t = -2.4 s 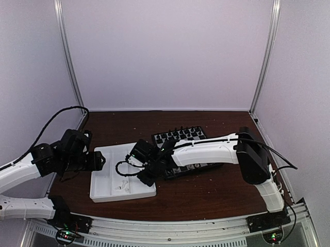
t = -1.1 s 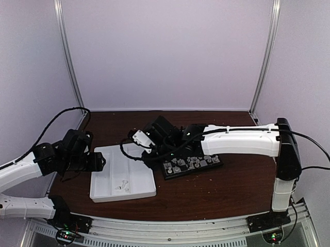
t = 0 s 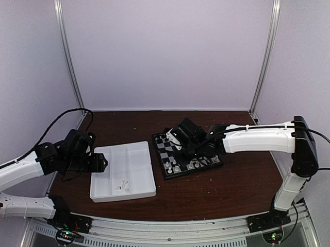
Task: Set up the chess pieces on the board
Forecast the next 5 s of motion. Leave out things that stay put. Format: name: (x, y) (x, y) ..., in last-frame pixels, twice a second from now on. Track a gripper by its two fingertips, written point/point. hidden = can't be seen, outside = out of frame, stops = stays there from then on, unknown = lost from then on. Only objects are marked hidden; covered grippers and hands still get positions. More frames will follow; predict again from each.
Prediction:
robot's left gripper: (94, 163)/(107, 163) (94, 163)/(107, 163) (95, 164)/(108, 164) (95, 165)/(108, 165) (95, 165)/(109, 165) (98, 167)/(110, 167) (110, 179)/(119, 180) (118, 179)/(126, 181) (120, 181)/(126, 183) (116, 165)/(121, 165) (116, 176)/(123, 177)
robot's right gripper: (178, 154)/(179, 153) (182, 157)/(184, 156) (182, 163)/(184, 162) (182, 165)/(184, 164) (183, 167)/(186, 164) (181, 144)/(186, 140) (179, 144)/(184, 140) (179, 145)/(184, 141) (179, 145)/(185, 141) (175, 146)/(180, 143) (171, 148)/(176, 144)

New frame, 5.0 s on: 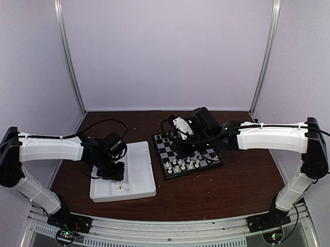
white chess bishop: (124, 184) (124, 184) hidden hidden hidden hidden (135, 158) stops
robot's left gripper: (116, 178)/(123, 178) (115, 185)/(123, 184) (118, 183)/(124, 183) (118, 178)/(121, 178) (119, 169)/(122, 168) (127, 162)/(128, 159) (134, 160)/(136, 156) stops
robot's right gripper: (171, 148)/(176, 144) (172, 150)/(177, 146) (173, 150)/(178, 147) (170, 150)/(176, 146) (150, 163)/(155, 159) (138, 166)/(143, 162) (133, 165)/(138, 162) (133, 163)/(138, 160) stops

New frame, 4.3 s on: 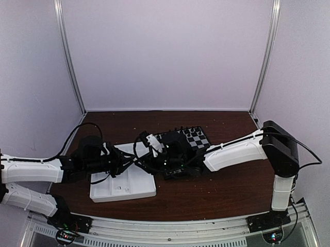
white chess bishop: (135, 160) (135, 160) (135, 161) (151, 156) (180, 148) (204, 151) (203, 160) stops
robot's left gripper: (133, 160)/(134, 156) (134, 160)/(135, 157) (134, 162)/(135, 158) (110, 158)/(115, 146) (90, 155)/(97, 147) (89, 155)/(99, 148) (95, 152)/(107, 148) (96, 153)/(108, 149) stops
robot's right gripper: (135, 164)/(139, 161) (135, 163)/(138, 161) (136, 162)/(137, 162) (141, 162)/(142, 161) (179, 146)/(180, 146) (208, 150)/(209, 150) (204, 160)/(205, 160) stops

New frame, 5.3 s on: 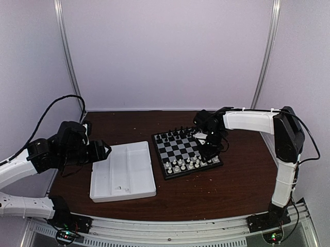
white chess pawn: (118, 188) (118, 188) (118, 188) (118, 188) hidden hidden hidden hidden hidden (145, 171) (134, 179)
robot's left gripper: (98, 152)/(111, 149) (99, 152)/(111, 148) (106, 154)/(116, 152) (116, 176)/(124, 177) (117, 184)/(123, 187) (117, 187)/(123, 191) (119, 187)/(122, 189) (124, 178)/(126, 179) (129, 163)/(131, 162) (143, 146)/(144, 143) (130, 150)/(134, 147)
robot's right gripper: (204, 161)/(208, 160) (204, 157)/(208, 155) (204, 137)/(210, 134) (200, 137)/(204, 134) (198, 138)/(203, 136) (198, 137)/(203, 135) (196, 134)/(201, 132) (191, 136)/(196, 134) (159, 154)/(163, 152) (147, 146)/(152, 143) (152, 150)/(158, 147)

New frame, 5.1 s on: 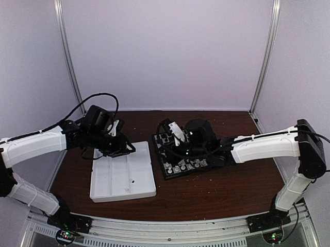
robot's left gripper: (131, 152)/(135, 151) (135, 169)/(141, 173) (132, 176)/(137, 181) (132, 178)/(134, 181) (132, 181)/(134, 183) (133, 179)/(134, 180) (140, 174)/(140, 174) (134, 175)/(138, 177) (133, 175)/(138, 175) (133, 176)/(138, 175) (130, 179)/(134, 178)
robot's right gripper: (155, 152)/(160, 149) (166, 146)/(172, 143) (176, 137)/(183, 135) (177, 139)/(184, 136) (178, 139)/(184, 136) (178, 139)/(184, 136) (178, 139)/(185, 136) (178, 139)/(185, 136) (179, 138)/(186, 135) (183, 134)/(191, 129) (185, 137)/(192, 131)

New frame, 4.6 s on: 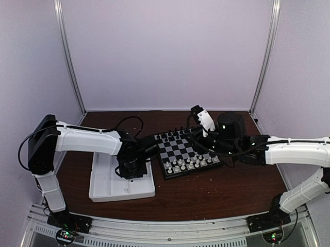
white chess pawn: (131, 181) hidden hidden hidden hidden (143, 168) (146, 167) (145, 167) hidden hidden (171, 150)
robot's left gripper: (132, 176)/(137, 176) (130, 180)/(134, 179) (130, 181)/(134, 180) (132, 178)/(134, 178) (131, 175)/(134, 175) (138, 168)/(140, 169) (144, 169)/(146, 171) (143, 168)/(144, 170) (143, 167)/(145, 169) (142, 166)/(143, 168) (136, 161)/(144, 169)
robot's right gripper: (184, 135)/(192, 130) (185, 137)/(192, 131) (184, 137)/(192, 132) (185, 138)/(192, 133) (167, 142)/(174, 138) (148, 156)/(152, 157) (143, 163)/(148, 166) (143, 166)/(147, 169) (141, 164)/(144, 167) (143, 165)/(144, 166) (153, 161)/(154, 161)

